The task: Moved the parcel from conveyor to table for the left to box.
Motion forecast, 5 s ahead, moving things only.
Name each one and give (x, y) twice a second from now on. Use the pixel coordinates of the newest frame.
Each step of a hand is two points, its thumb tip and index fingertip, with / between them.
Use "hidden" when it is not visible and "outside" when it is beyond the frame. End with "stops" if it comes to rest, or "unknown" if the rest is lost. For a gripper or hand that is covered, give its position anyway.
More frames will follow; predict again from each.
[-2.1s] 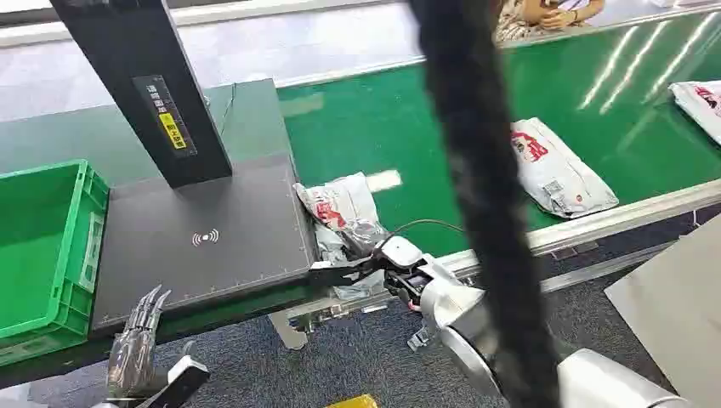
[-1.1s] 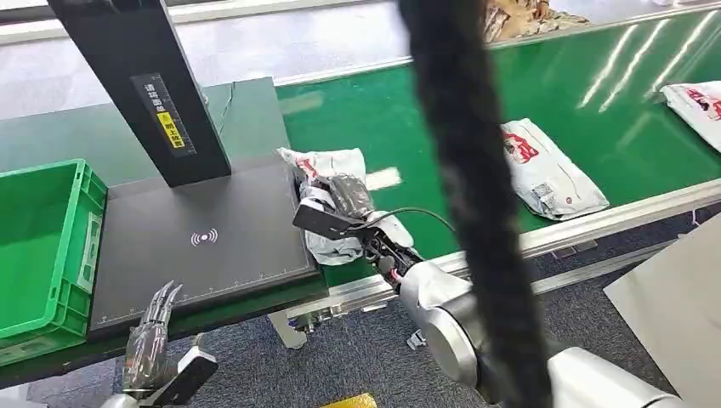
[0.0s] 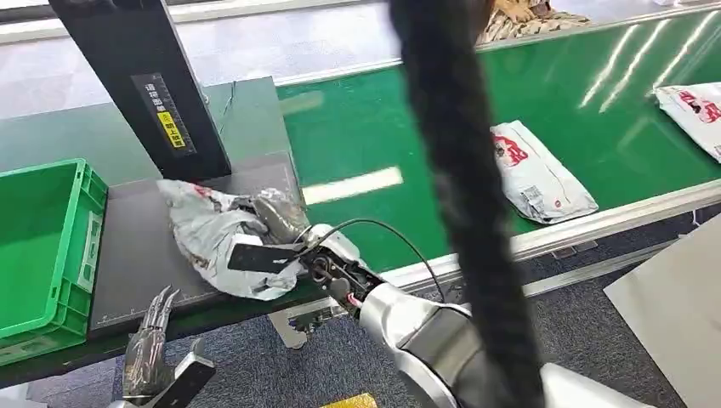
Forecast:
white plastic parcel with red print: (231, 240) (229, 266) stops
white plastic parcel with red print: (536, 175) (532, 176) (526, 177) (522, 178) (516, 179) (510, 180) (506, 182) (502, 183) (497, 184) (491, 185) (486, 186)
white parcel with red print and black logo: (702, 119) (699, 121) (697, 123) (695, 125) (693, 126) (689, 127) (694, 103) (699, 79) hidden (661, 14) (719, 32)
left robot hand: (198, 338)/(179, 290) (201, 336)/(181, 286) (211, 331)/(193, 282) (202, 332)/(181, 283) (203, 332)/(185, 280) (224, 307)/(210, 247) (248, 296)/(241, 241) (252, 296)/(246, 241) (251, 298)/(246, 242) (242, 304)/(244, 240) (231, 302)/(235, 233)
right robot hand: (249, 230)/(237, 203) (231, 283)/(225, 253) (243, 263)/(237, 213) (277, 188)/(281, 139) (353, 184)/(362, 145) (366, 206)/(380, 171) (362, 220)/(371, 184) (354, 224)/(362, 186) (350, 226)/(355, 186) stops
human hand on the left: (525, 10)/(530, 19) (532, 7)/(540, 13) (534, 15)/(541, 24) (541, 17)/(539, 27) (545, 18)/(543, 28) (545, 20)/(542, 30) (549, 23)/(546, 33) (548, 22)/(545, 32) (548, 21)/(546, 31) (550, 21)/(548, 31) (558, 20)/(557, 29)
human hand on the right: outside outside (580, 3)/(585, 9) (608, 12)/(603, 23) (644, 44)/(652, 53) (676, 80)/(701, 76) (680, 70)/(693, 77) (683, 41)/(697, 48) outside outside (707, 33)/(718, 39)

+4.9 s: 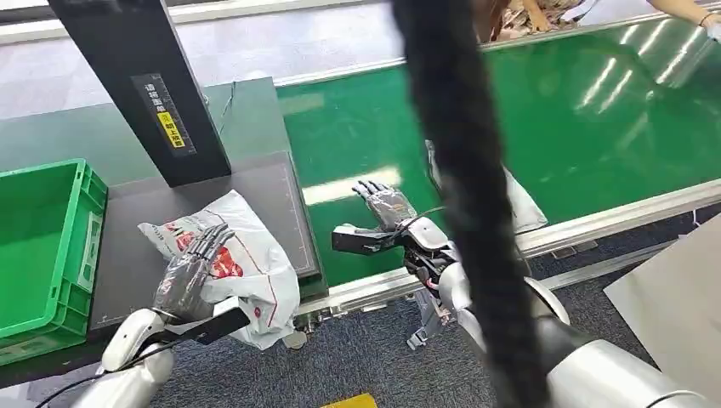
white plastic parcel with red print: (230, 266) (230, 266) (230, 265) (225, 266) (210, 262) (169, 247) (99, 220) (51, 184) (0, 161) (4, 220) (9, 265)
white plastic parcel with red print: (487, 186) (481, 187) (475, 189) (469, 190) (463, 191) (456, 192) (451, 193) (444, 195) (439, 196) (434, 198) (428, 199)
white parcel with red print and black logo: (719, 32) hidden hidden hidden hidden hidden (710, 92) (687, 130) (675, 131) (670, 132) (668, 128)
left robot hand: (231, 302)/(234, 232) (231, 300)/(235, 237) (235, 296)/(235, 252) (233, 291)/(228, 258) (219, 284)/(211, 250) (176, 262)/(162, 226) (90, 231)/(77, 187) (28, 197)/(13, 160) outside outside outside
right robot hand: (347, 228)/(351, 188) (346, 229)/(350, 188) (344, 229)/(348, 187) (345, 230)/(349, 190) (346, 236)/(351, 197) (348, 241)/(352, 201) (350, 249)/(356, 210) (348, 261)/(353, 221) stops
human hand on the left: (550, 23)/(548, 32) (589, 11)/(596, 20) (583, 24)/(591, 32) (595, 31)/(603, 39) (633, 34)/(638, 48) (580, 26)/(585, 34) (579, 25)/(586, 33) (557, 12)/(562, 19) outside outside (636, 33)/(647, 40)
human hand on the right: (709, 29)/(719, 34) (699, 46)/(713, 57) outside outside outside outside (692, 52)/(707, 44) (617, 109)/(631, 106) (594, 94)/(612, 94) (602, 32)/(617, 34) (650, 21)/(674, 29)

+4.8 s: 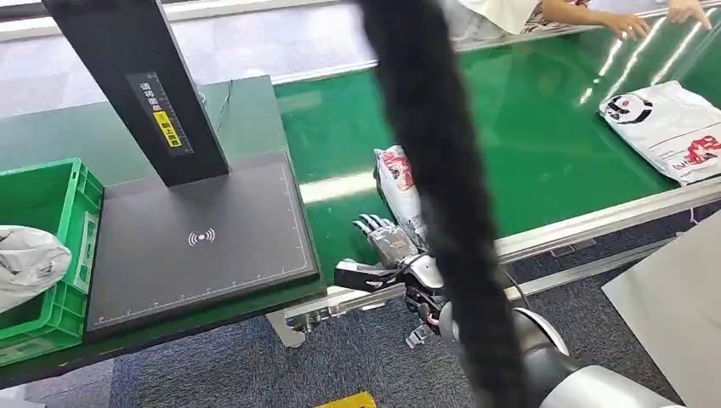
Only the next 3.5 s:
white plastic parcel with red print: (11, 267) (6, 261) (1, 255) hidden (28, 237) (17, 234) (9, 232) hidden
white plastic parcel with red print: (430, 198) (424, 199) (417, 200) (411, 201) (406, 202) (400, 202) (393, 203) (388, 204)
white parcel with red print and black logo: (667, 133) (669, 120) (672, 107) (671, 24) (642, 30) (655, 50) (665, 67) (650, 83)
human hand on the left: (636, 25)/(647, 34) (636, 46)/(648, 49) (636, 67)/(650, 65) (616, 25)/(629, 26) (589, 26)/(584, 41) (631, 25)/(635, 35) (662, 31)/(677, 34) (651, 52)/(666, 53)
human hand on the right: (684, 19)/(709, 26) (600, 25)/(623, 35) (516, 30)/(537, 43) (548, 20)/(549, 40) (621, 16)/(634, 28) (618, 31)/(633, 36) (599, 44)/(606, 47) (584, 46)/(578, 56)

